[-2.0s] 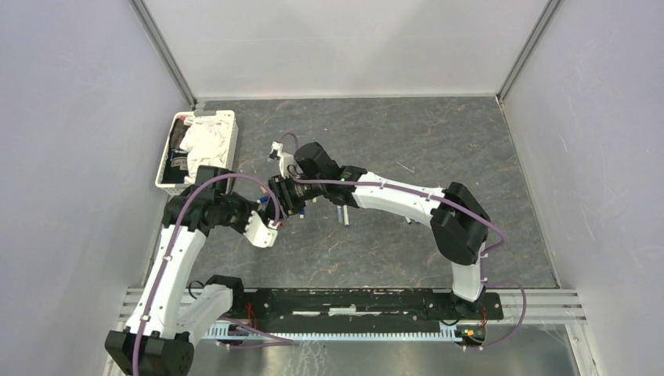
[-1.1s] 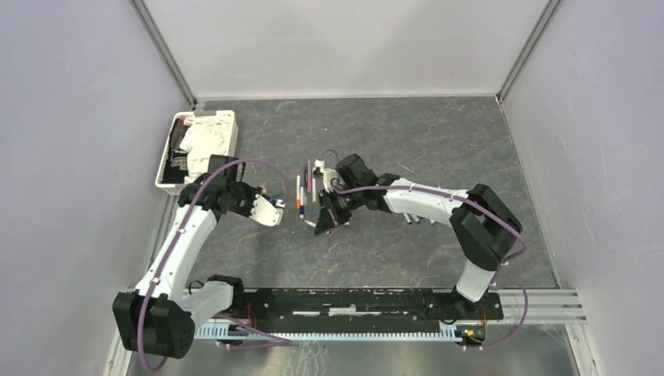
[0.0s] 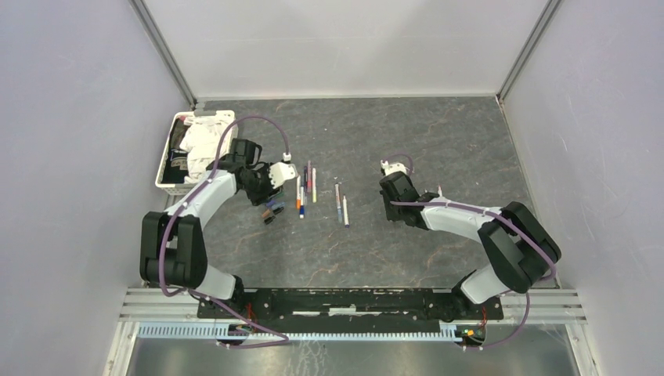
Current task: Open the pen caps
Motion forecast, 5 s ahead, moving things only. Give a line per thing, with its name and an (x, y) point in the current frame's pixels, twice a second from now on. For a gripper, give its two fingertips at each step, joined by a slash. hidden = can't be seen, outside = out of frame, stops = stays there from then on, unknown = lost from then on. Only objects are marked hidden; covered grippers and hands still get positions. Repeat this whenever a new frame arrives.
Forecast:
pen with light blue cap: (338, 203) (338, 203) (338, 203) (338, 203) (338, 203) (335, 203) (334, 203) (334, 203) (334, 203) (329, 194) (313, 176)
plain white marker: (345, 211) (345, 211) (345, 211) (345, 211) (347, 211) hidden hidden (373, 213) (373, 213) (373, 213) hidden
robot's left gripper: (266, 189)/(270, 200) (264, 174)/(270, 187) (249, 162)/(258, 175) (243, 163)/(253, 176) (244, 168)/(254, 180) (244, 169)/(254, 181) (245, 170)/(254, 183) (239, 166)/(253, 183) (226, 160)/(246, 180) (231, 162)/(251, 180) (274, 182)/(289, 200)
robot's right gripper: (393, 210)/(393, 210) (393, 210)/(398, 208) (356, 186)/(361, 184) (339, 204)/(339, 204) (347, 211)/(350, 209) (358, 212)/(360, 212) (375, 214)/(380, 213) (335, 188)/(344, 186) (334, 202)/(338, 201) (332, 190)/(332, 190) (310, 177)/(310, 177)

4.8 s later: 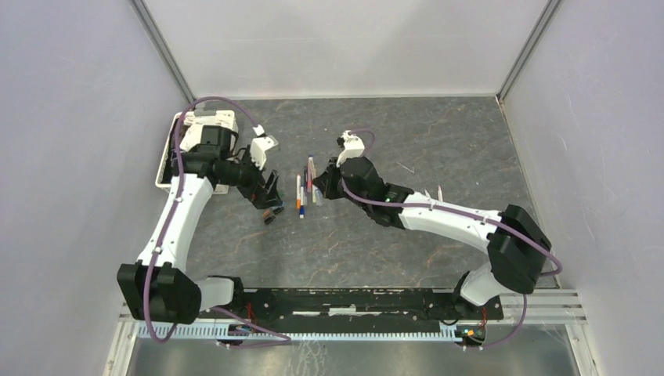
pen with light blue cap: (314, 177) (309, 174) (304, 171) (297, 176) (285, 196) (287, 205) (287, 211) (289, 212) (290, 213) stops
robot's left gripper: (265, 184)/(281, 201) (289, 184)/(302, 201) (297, 188)/(302, 194) (288, 194)/(288, 195) (269, 205)/(269, 206) (267, 210)/(267, 210) (268, 205)/(267, 214) (272, 205)/(270, 218) (273, 211)/(273, 213) (273, 215)/(273, 218) (273, 216)/(272, 220)
robot's right gripper: (317, 179)/(317, 179) (300, 175)/(300, 175) (298, 172)/(298, 172) (297, 165)/(305, 165) (292, 175)/(301, 173) (281, 210)/(288, 208) (281, 217)/(282, 217) (288, 219)/(288, 219) (286, 219)/(288, 219) (276, 216)/(279, 215) (281, 222)/(281, 222)

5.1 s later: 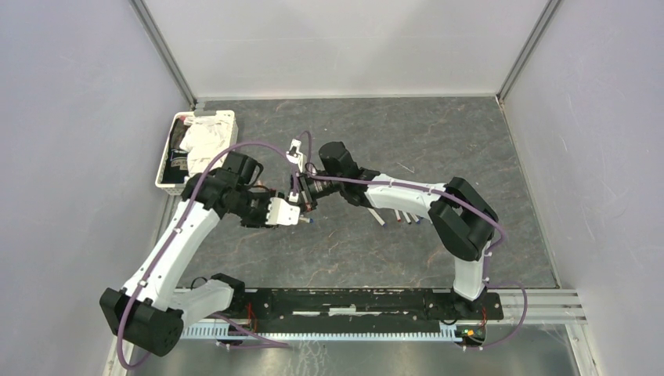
pen with light blue cap: (293, 217) (296, 217) (296, 217) (291, 215) (294, 218) (296, 219) (293, 218) (319, 223) (339, 227) (329, 224) (304, 222)
robot's left gripper: (273, 211)/(271, 224) (272, 203)/(271, 213) (273, 209)/(272, 212) (277, 212)/(275, 220) (275, 213)/(273, 219) (278, 209)/(275, 220) (275, 212)/(275, 215) (289, 207)/(288, 209) (246, 194)/(246, 194) (279, 196)/(274, 222) (282, 214)/(280, 223)
robot's right gripper: (279, 219)/(279, 219) (281, 216)/(281, 216) (280, 219)/(280, 219) (275, 218)/(275, 218) (278, 221)/(278, 221) (282, 221)/(282, 221) (280, 220)/(280, 220) (297, 217)/(297, 217) (348, 244)/(348, 244) (313, 228)/(313, 228) (287, 223)/(287, 223)

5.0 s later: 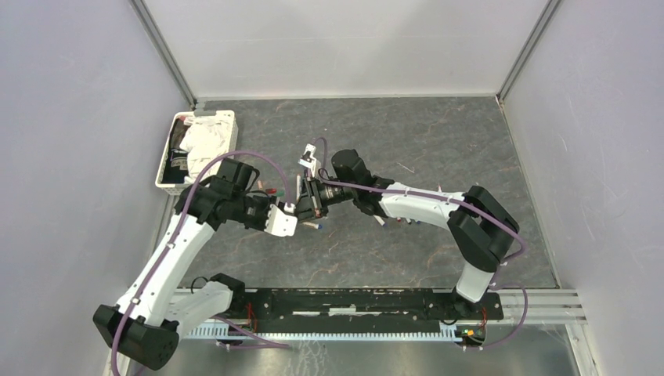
pen with light blue cap: (302, 222) (299, 226) (296, 225) (294, 224) (304, 227) (321, 231) (316, 231) (300, 229) (293, 225) (290, 223) (302, 226)
robot's left gripper: (282, 215)/(281, 221) (278, 222)/(278, 222) (275, 220)/(275, 220) (276, 215)/(274, 224) (274, 218)/(273, 221) (280, 216)/(279, 218) (248, 202)/(247, 208) (277, 205)/(269, 236) (276, 210)/(271, 225) (274, 214)/(273, 218) (276, 215)/(276, 218)
robot's right gripper: (287, 223)/(287, 223) (287, 223)/(292, 221) (288, 229)/(288, 229) (287, 228)/(287, 228) (286, 229)/(286, 229) (299, 229)/(299, 229) (345, 247)/(345, 247) (293, 232)/(293, 232) (286, 228)/(286, 228) (282, 225)/(282, 225) (288, 227)/(288, 227)

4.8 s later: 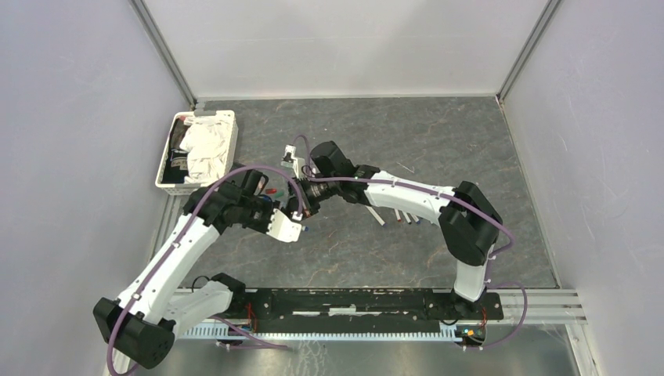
pen with light blue cap: (289, 222) (319, 231) (349, 255) (308, 231) (297, 231) (295, 230) (295, 229) (299, 228) (304, 227) (310, 224) (306, 218)
robot's left gripper: (272, 214)/(271, 217) (287, 211)/(286, 213) (248, 202)/(248, 202) (274, 200)/(268, 227) (275, 207)/(271, 223) (271, 208)/(268, 220) (271, 213)/(270, 218) (277, 220)/(277, 223) (284, 227)/(284, 230) (287, 224)/(287, 229) (291, 219)/(291, 229)
robot's right gripper: (283, 225)/(283, 225) (301, 227)/(301, 227) (352, 260)/(352, 260) (299, 233)/(299, 233) (289, 233)/(289, 233) (288, 235)/(288, 235) (287, 230)/(287, 230) (291, 226)/(297, 221) (299, 228)/(302, 223) (306, 229)/(306, 229) (306, 222)/(306, 222)

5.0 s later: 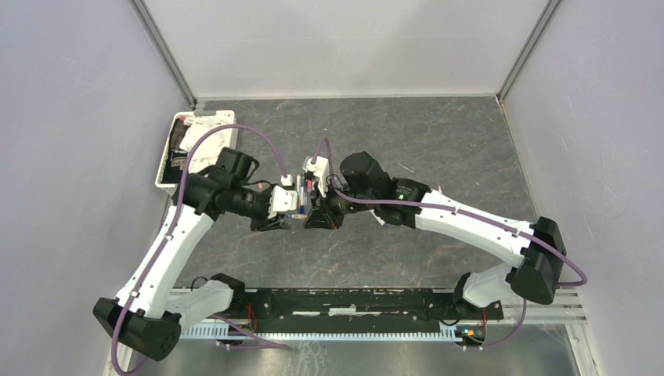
pen with light blue cap: (306, 217) (302, 217) (300, 218) (300, 219) (299, 220) (299, 221) (299, 221) (299, 221) (300, 220) (301, 219) (341, 221)
robot's left gripper: (292, 218)/(291, 227) (292, 219)/(292, 221) (291, 222)/(291, 224) (291, 224)/(291, 226) (290, 225)/(290, 227) (289, 225)/(289, 227) (289, 227)/(289, 229) (289, 226)/(289, 228) (290, 223)/(290, 225) (291, 222)/(291, 224) (235, 196)/(236, 198)
robot's right gripper: (305, 222)/(306, 221) (302, 224)/(306, 214) (296, 222)/(298, 217) (295, 228)/(296, 220) (294, 233)/(296, 221) (294, 225)/(295, 213) (291, 228)/(292, 219) (291, 223)/(291, 223) (293, 221)/(293, 221) (293, 219)/(293, 219) (348, 221)/(348, 221)

